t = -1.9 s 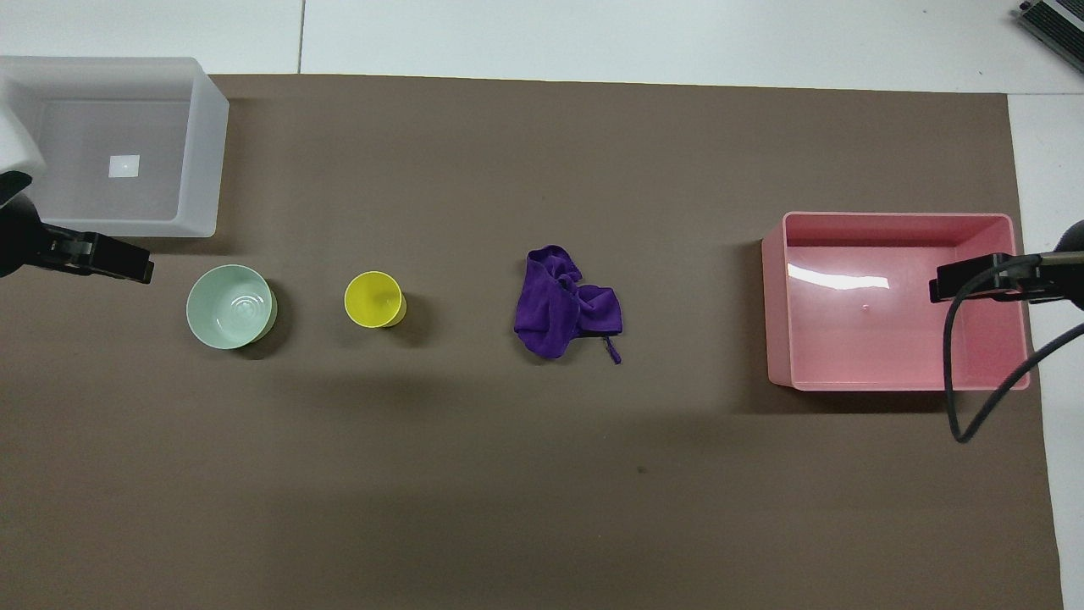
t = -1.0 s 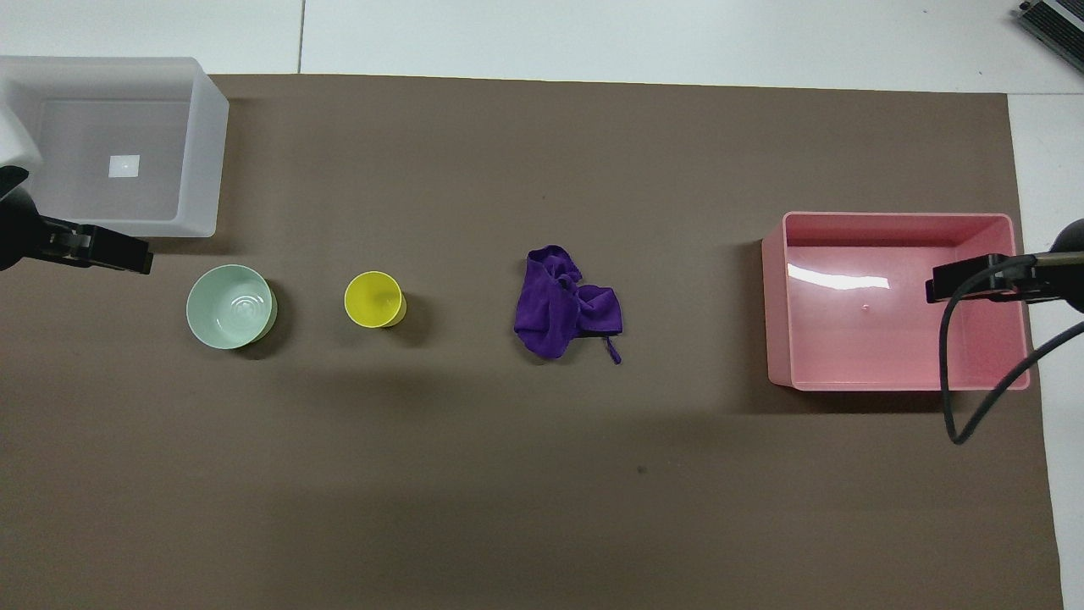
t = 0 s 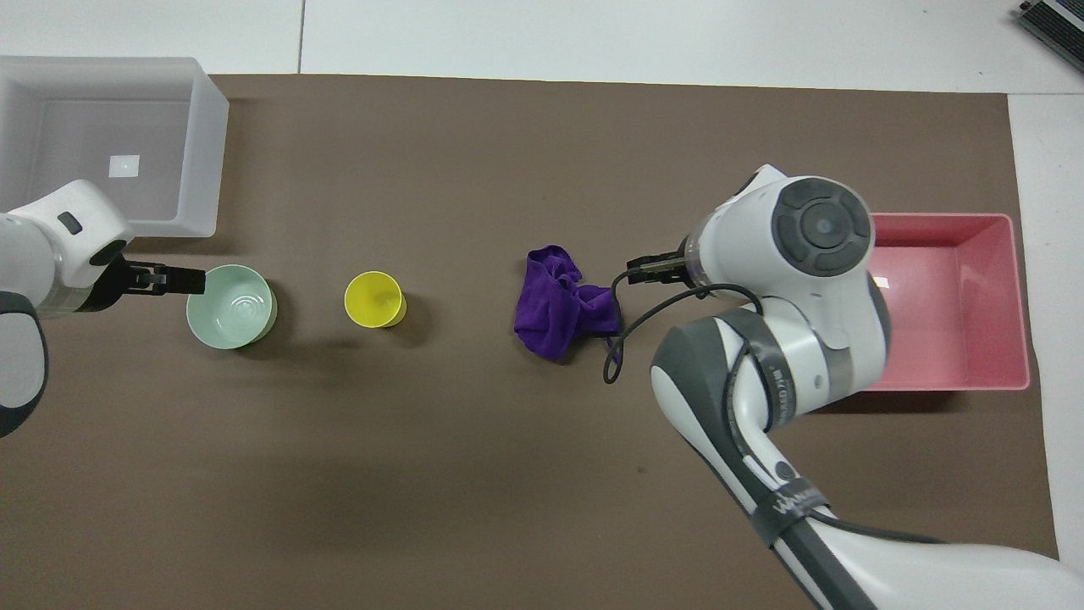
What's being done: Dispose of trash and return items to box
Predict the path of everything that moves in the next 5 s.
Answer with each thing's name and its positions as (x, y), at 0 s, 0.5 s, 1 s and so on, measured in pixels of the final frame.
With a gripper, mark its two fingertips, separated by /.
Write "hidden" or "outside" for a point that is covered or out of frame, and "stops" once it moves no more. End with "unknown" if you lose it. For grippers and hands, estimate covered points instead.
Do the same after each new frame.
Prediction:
pale green bowl: (232, 307) (232, 307) (232, 307) (232, 307) (234, 282) (198, 234) (132, 148) (110, 117) (117, 127) (123, 151) (123, 159)
crumpled purple cloth: (564, 305) (564, 305) (564, 305) (564, 305) (579, 303) (659, 278) (812, 249) (868, 281) (874, 296) stops
robot's left gripper: (198, 280)/(127, 276) (209, 277)/(144, 276) (232, 300)/(172, 302) (222, 306)/(201, 307) (198, 280)/(196, 280) (143, 204)/(140, 204) (81, 134)/(79, 135) (63, 117)/(61, 118) (91, 159)/(89, 159) (92, 163)/(73, 169) (89, 146)/(25, 162)
robot's right gripper: (713, 266)/(647, 273) (603, 288)/(544, 288) (591, 292)/(533, 294) (576, 296)/(552, 298) (579, 294)/(572, 295) (673, 255)/(665, 255) (861, 231)/(853, 232) (895, 270)/(888, 271) (879, 288)/(868, 290) (915, 268)/(854, 275) (881, 257)/(812, 256)

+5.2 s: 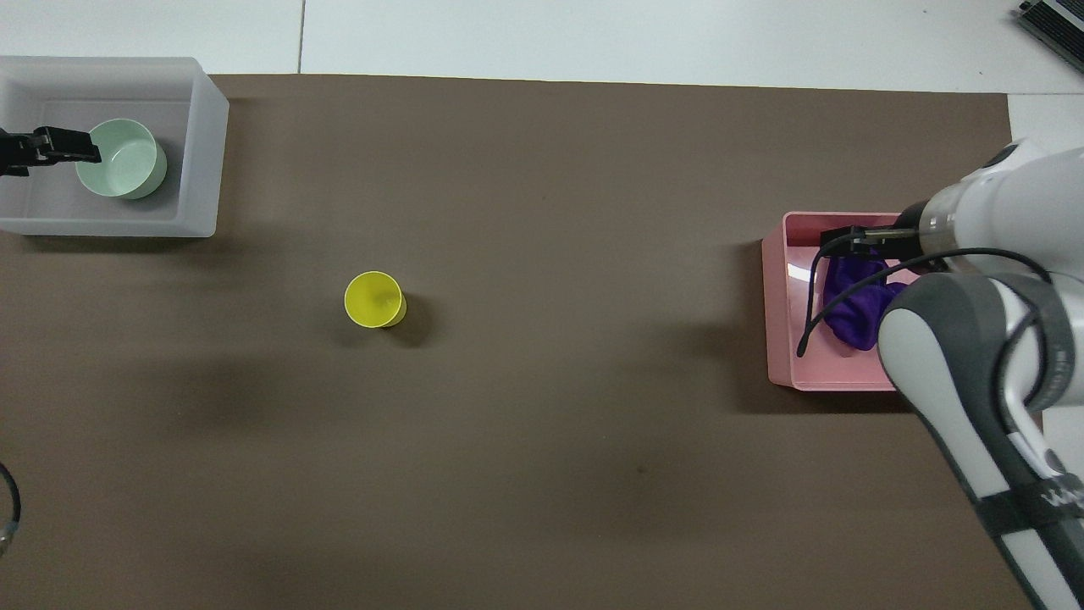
yellow cup: (374, 300) (374, 300) (374, 300) (374, 300) (370, 297) (301, 249) (156, 163) (89, 140) (102, 144) (113, 152) (111, 149)
robot's left gripper: (95, 154)/(27, 167) (227, 217)/(160, 215) (309, 251)/(246, 244) (365, 296)/(304, 287) (354, 296)/(336, 293) (275, 238)/(273, 238) (109, 163)/(107, 163) (51, 144)/(49, 144) (79, 156)/(77, 156) (95, 145)/(50, 158) (127, 163)/(55, 164)
robot's right gripper: (905, 251)/(831, 248) (1021, 254)/(928, 246) outside/(1001, 287) (1074, 314)/(975, 302) (1070, 319)/(971, 312) (1069, 323)/(970, 316) (1071, 324)/(971, 316) (1081, 323)/(980, 316) (1082, 325)/(980, 318) (1078, 329)/(977, 321) (1077, 333)/(977, 325)

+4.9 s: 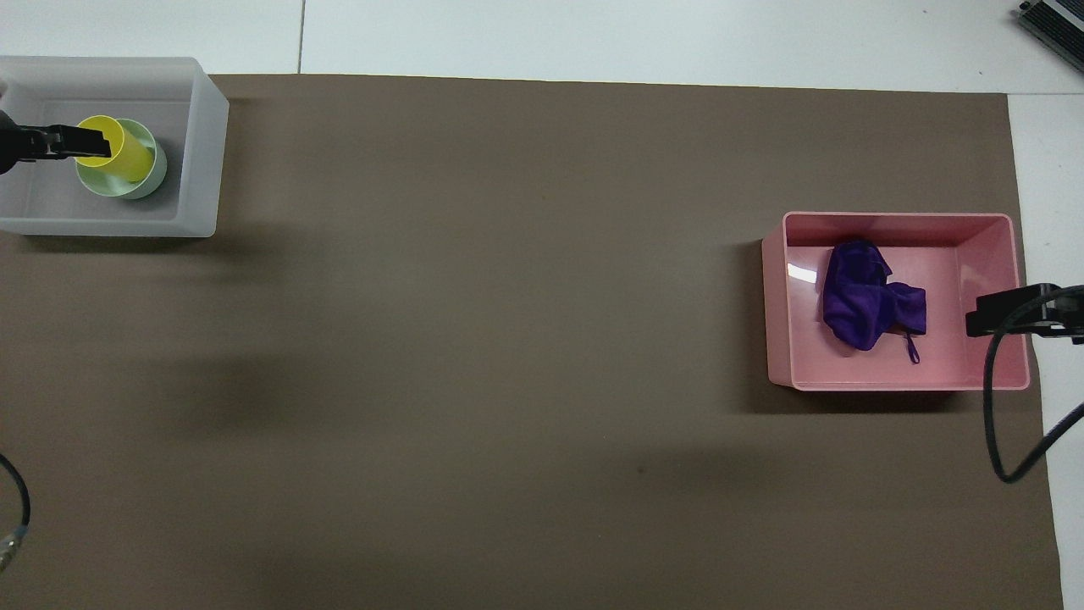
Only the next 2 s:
robot's left gripper: (110, 152)/(39, 155) (184, 225)/(108, 211) (170, 254)/(86, 233) (161, 276)/(76, 255) (160, 272)/(74, 257)

